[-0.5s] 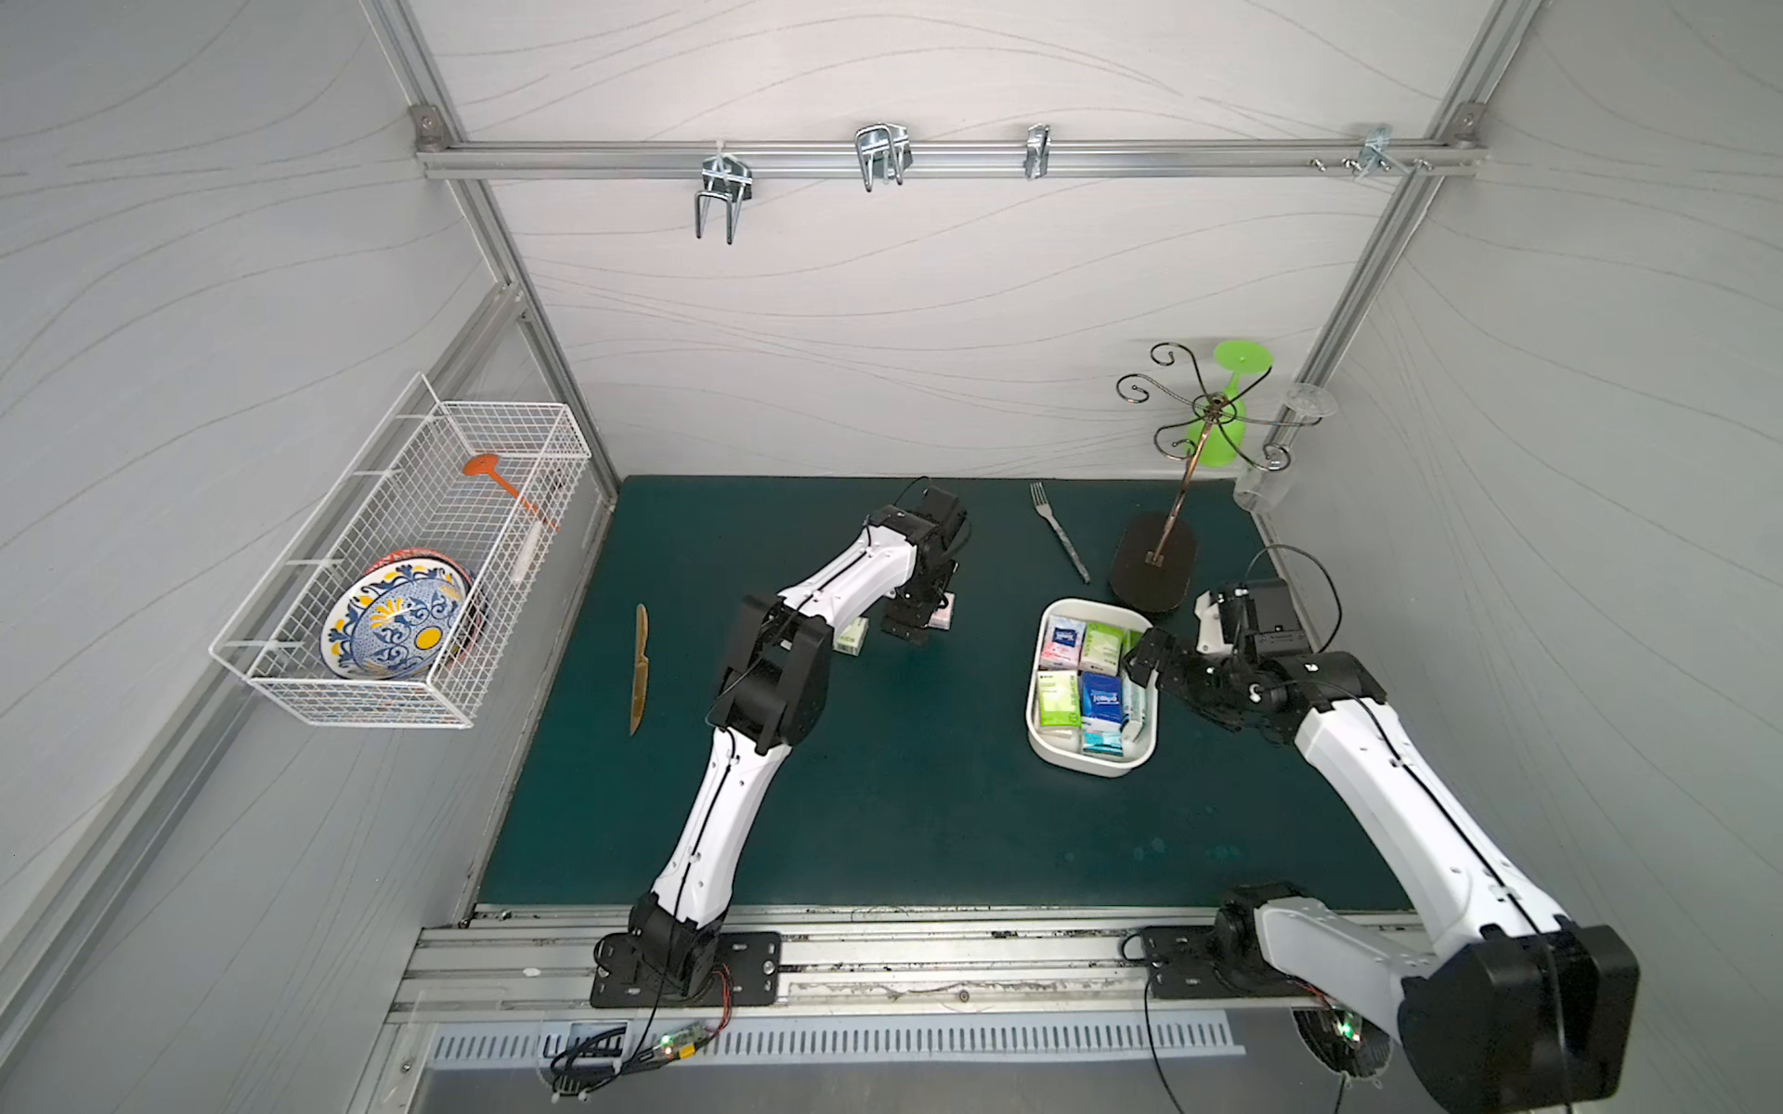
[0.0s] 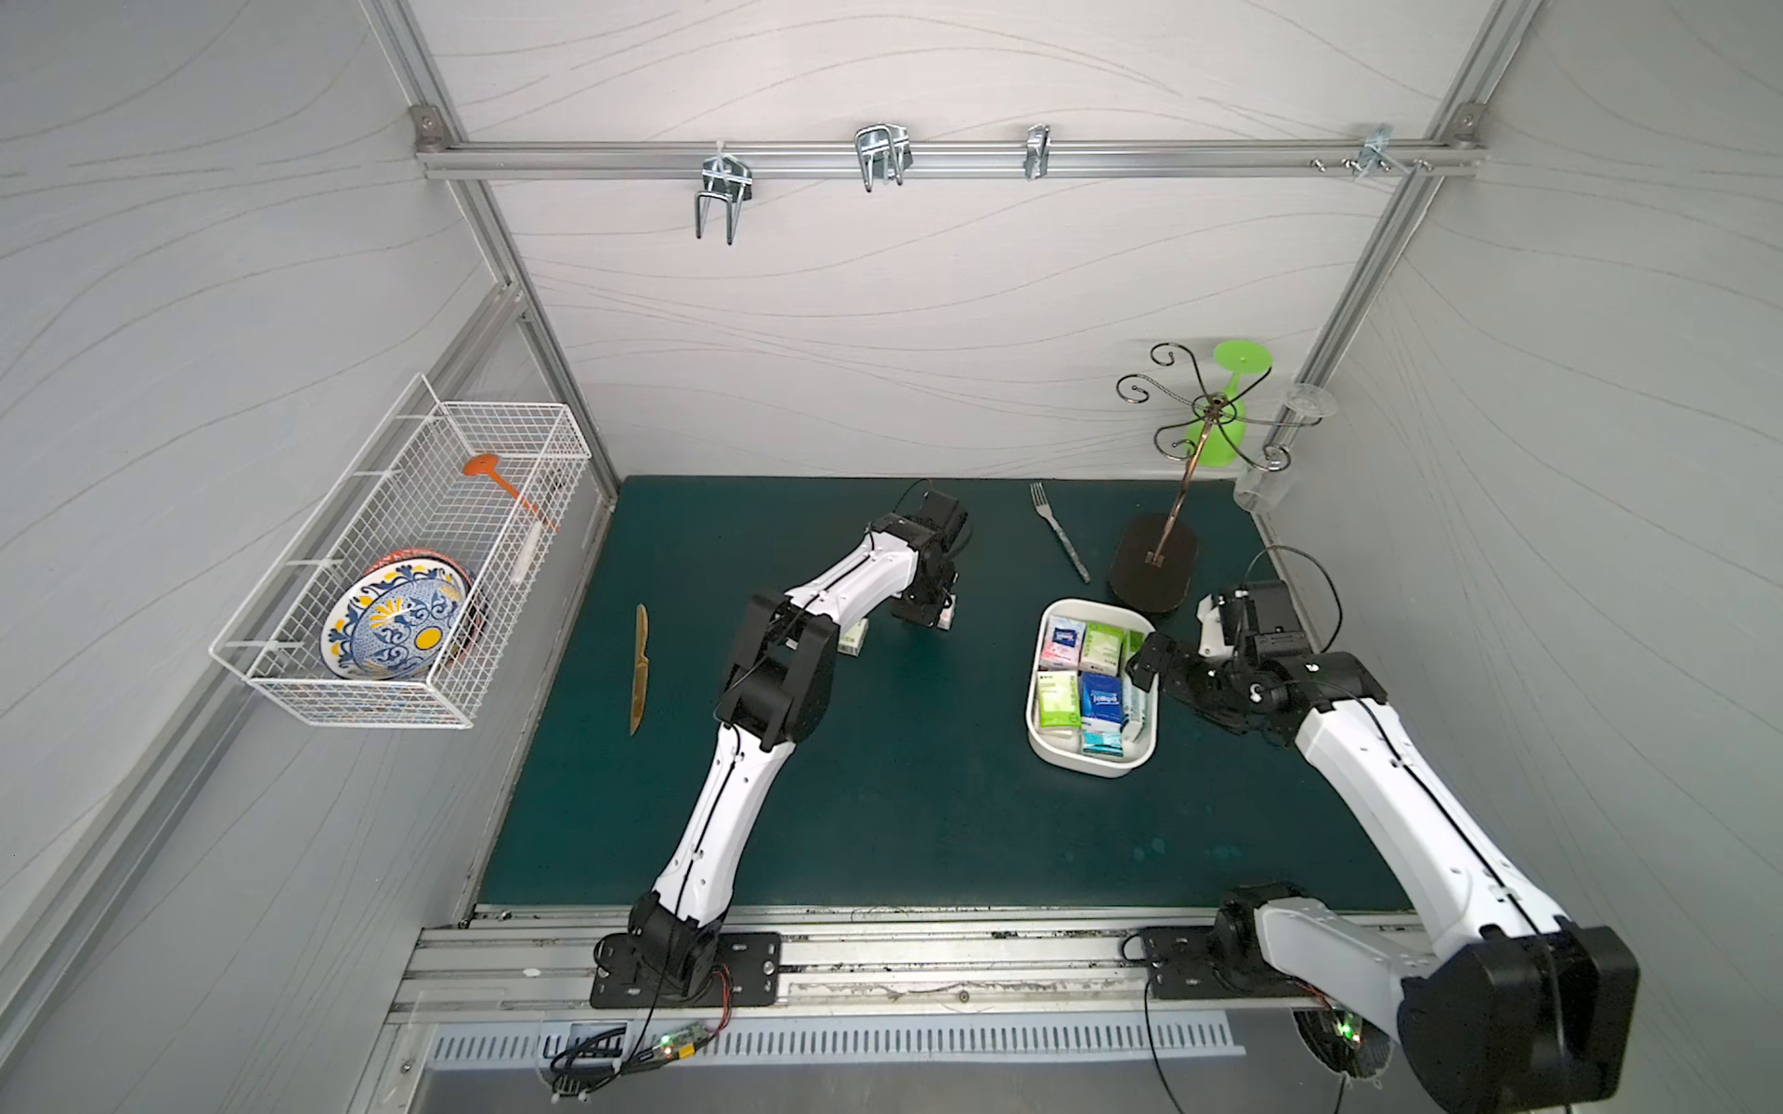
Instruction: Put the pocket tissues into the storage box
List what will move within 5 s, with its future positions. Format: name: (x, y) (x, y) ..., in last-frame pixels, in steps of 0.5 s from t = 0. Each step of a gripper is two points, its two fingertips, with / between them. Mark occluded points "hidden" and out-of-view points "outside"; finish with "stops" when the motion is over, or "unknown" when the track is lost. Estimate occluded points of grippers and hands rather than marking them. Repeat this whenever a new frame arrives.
pink tissue pack: (931, 610) (982, 629) (1034, 648) (1069, 671) (1099, 696) (1117, 707) stops
green tissue pack: (839, 632) hidden hidden hidden hidden (839, 632) (839, 632) (839, 632) (843, 632) (846, 632) (895, 615)
left gripper: (928, 627)/(936, 593) (976, 634)/(984, 608) (1024, 642)/(1032, 624) (1066, 666)/(1076, 643) (1107, 693)/(1119, 664) (1088, 679)/(1098, 644) (973, 623)/(980, 585) (854, 651)/(884, 610) (848, 649)/(873, 611) (843, 647)/(863, 612) (887, 628)/(908, 598)
right gripper: (1128, 671)/(1142, 643) (1149, 684)/(1166, 655) (1169, 697)/(1190, 666) (1184, 701)/(1208, 671) (1198, 703)/(1224, 675) (1168, 696)/(1192, 667) (1081, 680)/(1097, 648) (1041, 683)/(1052, 644) (1053, 689)/(1063, 650) (1065, 695)/(1073, 656) (1097, 693)/(1108, 656)

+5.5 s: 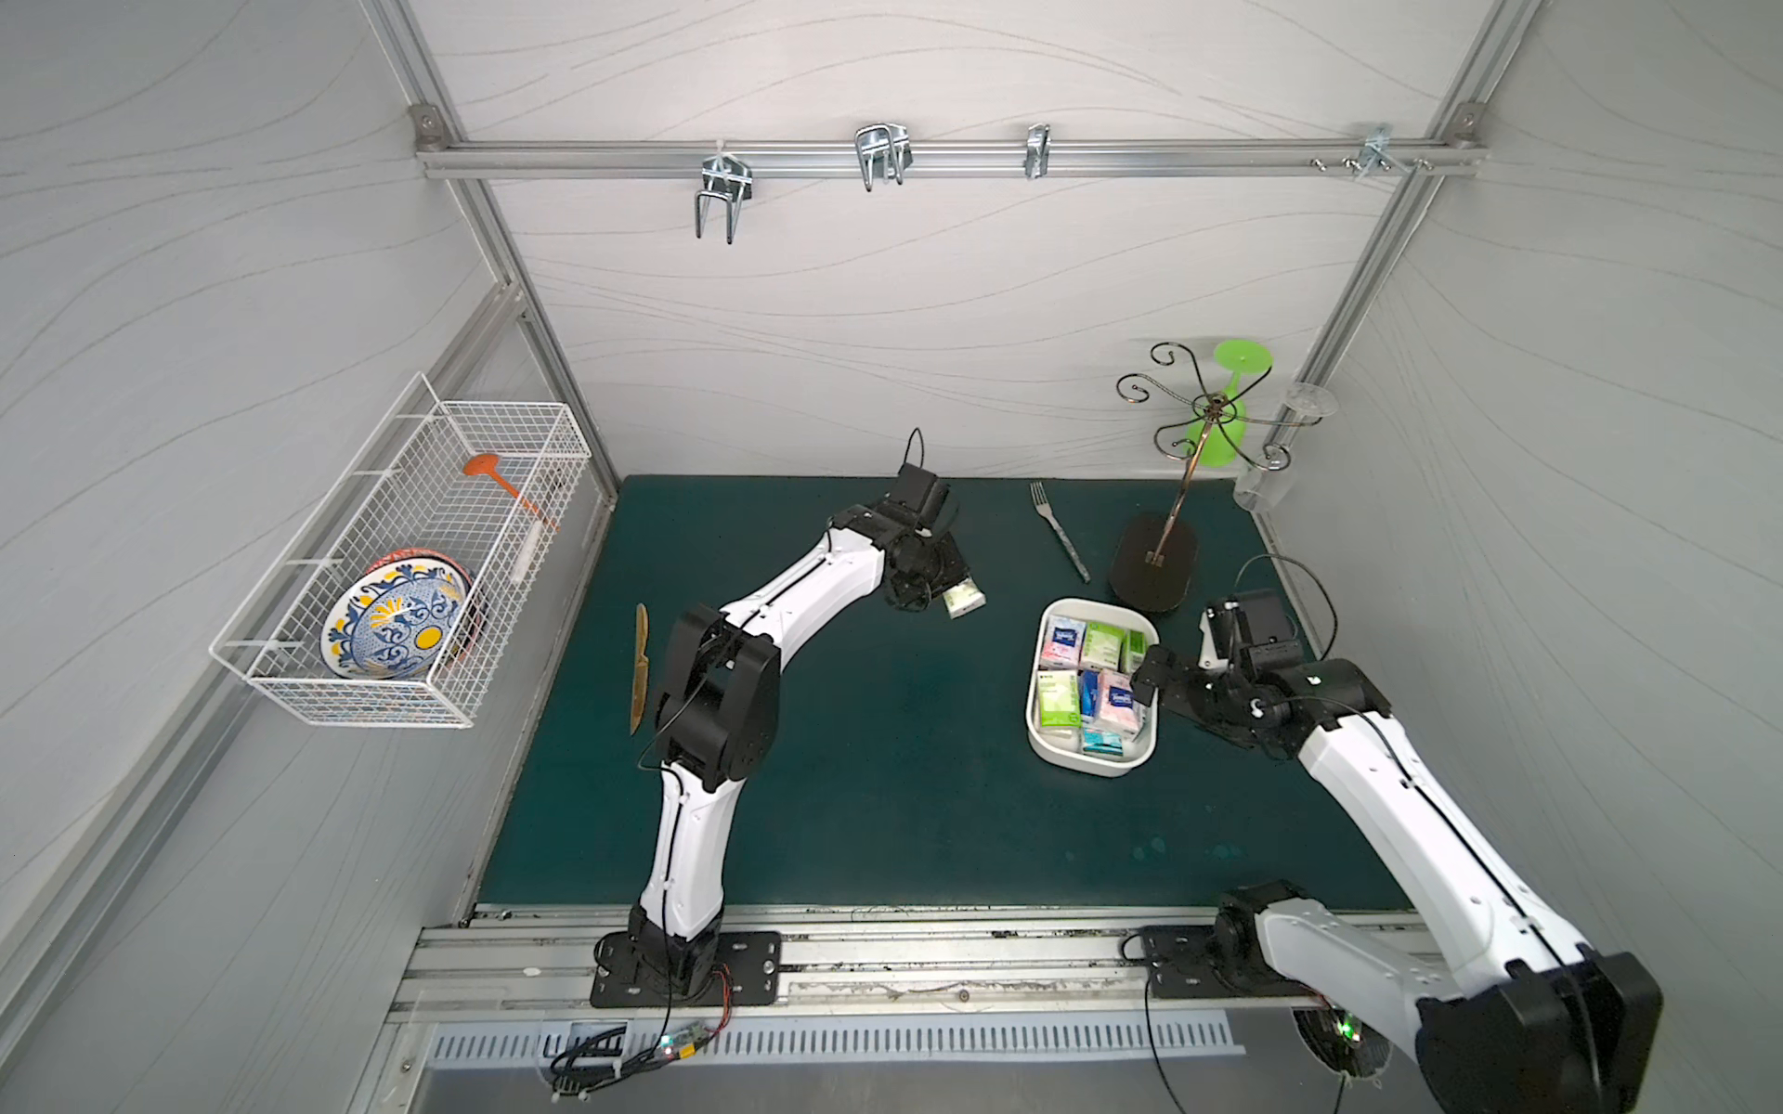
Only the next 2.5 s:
green tissue pack: (956, 593) (1059, 599) (1075, 643) (1087, 654) stops
left gripper: (944, 604)/(967, 579) (1053, 604)/(1075, 585) (1073, 646)/(1092, 627) (1103, 646)/(1117, 607) (997, 582)/(997, 535) (783, 649)/(775, 602)
right gripper: (1134, 688)/(1148, 654) (1151, 693)/(1167, 660) (1159, 696)/(1178, 660) (1167, 685)/(1187, 652) (1153, 671)/(1164, 638) (1134, 674)/(1142, 643)

